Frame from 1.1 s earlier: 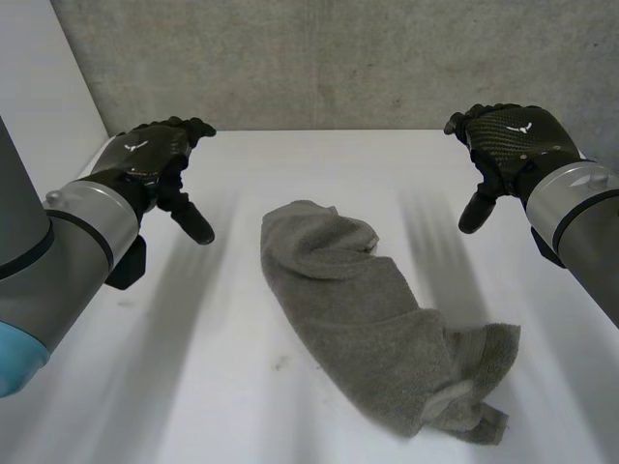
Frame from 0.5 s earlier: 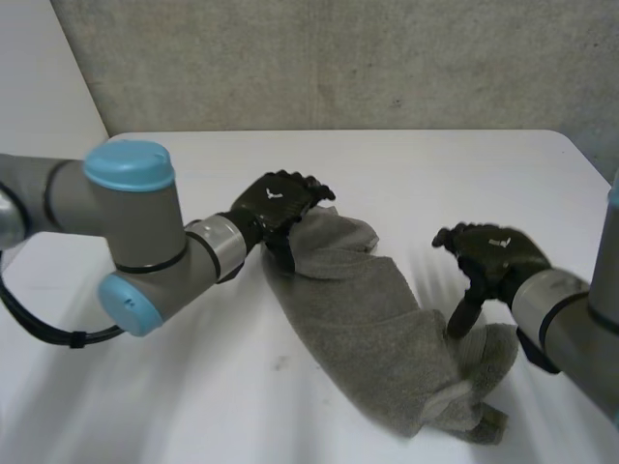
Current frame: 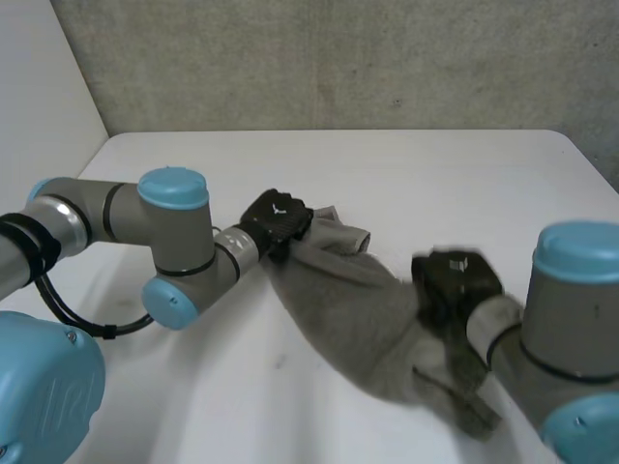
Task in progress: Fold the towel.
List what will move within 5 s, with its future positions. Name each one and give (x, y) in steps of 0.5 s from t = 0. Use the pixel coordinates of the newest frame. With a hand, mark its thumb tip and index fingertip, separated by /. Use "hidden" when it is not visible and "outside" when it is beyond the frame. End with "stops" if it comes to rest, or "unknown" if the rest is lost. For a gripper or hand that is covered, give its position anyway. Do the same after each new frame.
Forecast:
grey towel: (375, 323) (320, 312) (277, 304) (280, 309) (286, 307) (318, 298) (365, 293) (351, 282) (336, 271) (327, 261) (338, 252)
left robot hand: (282, 257)/(309, 226) (238, 319)/(255, 289) (209, 358)/(221, 316) (237, 323)/(264, 239) (260, 329)/(298, 292) (243, 277)/(265, 255) (170, 257)/(184, 245) (169, 272)/(183, 258) (168, 286)/(182, 272) (166, 293)/(179, 277) (157, 267)/(171, 250)
right robot hand: (426, 322)/(418, 293) (421, 335)/(402, 304) (418, 349)/(391, 314) (424, 359)/(398, 320) (430, 355)/(404, 316) (451, 315)/(425, 278) (495, 272)/(463, 235) (487, 281)/(458, 227) (478, 291)/(454, 218) (475, 292)/(453, 211) (491, 257)/(471, 207)

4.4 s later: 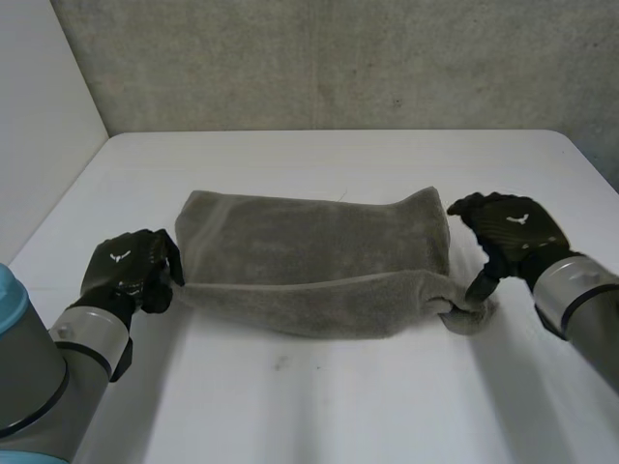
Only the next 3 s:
grey towel: (325, 263) (336, 254) (346, 244) (340, 224) (337, 106) (313, 151) (311, 228)
left robot hand: (167, 298)/(181, 282) (159, 272)/(173, 255) (151, 246)/(164, 229) (101, 130)/(120, 113) outside (155, 201)/(165, 189) (152, 281)/(163, 267)
right robot hand: (472, 299)/(450, 212) (488, 264)/(467, 208) (504, 229)/(485, 204) (591, 120)/(565, 89) outside (474, 211)/(458, 189) (490, 280)/(474, 257)

